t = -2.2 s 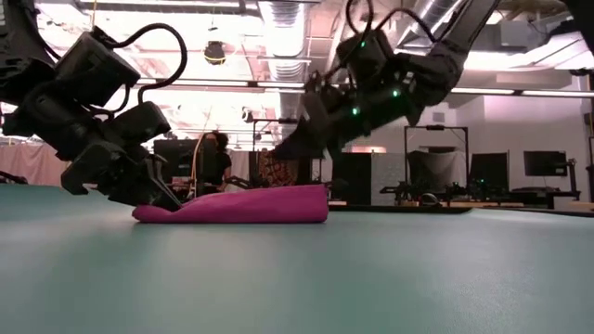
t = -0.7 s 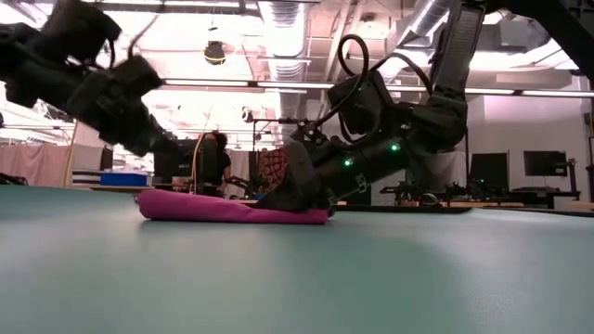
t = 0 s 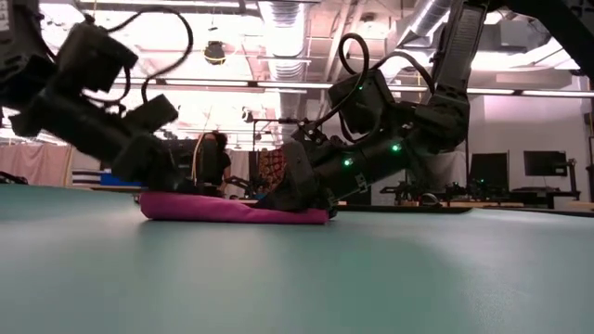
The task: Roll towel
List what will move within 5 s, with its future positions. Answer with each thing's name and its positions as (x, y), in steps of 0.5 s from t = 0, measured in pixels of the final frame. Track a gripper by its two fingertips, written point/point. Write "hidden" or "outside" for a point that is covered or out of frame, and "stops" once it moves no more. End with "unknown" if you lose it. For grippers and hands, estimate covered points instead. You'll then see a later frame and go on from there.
robot's left gripper: (200, 188)/(200, 188) (188, 231)/(188, 231) (174, 238)/(174, 238) (175, 234)/(175, 234) (185, 219)/(185, 219) (199, 182)/(198, 182) (200, 152)/(200, 150) (187, 77)/(186, 71) (139, 48)/(140, 42) (151, 86)/(152, 81) (155, 109)/(155, 104)
robot's right gripper: (255, 250)/(261, 252) (260, 260)/(266, 261) (271, 268)/(276, 268) (269, 264)/(274, 263) (262, 224)/(267, 225) (264, 212)/(269, 213) (256, 160)/(261, 163) (307, 39)/(308, 46) (393, 29)/(391, 36) (455, 69)/(453, 76) (452, 98)/(450, 104)

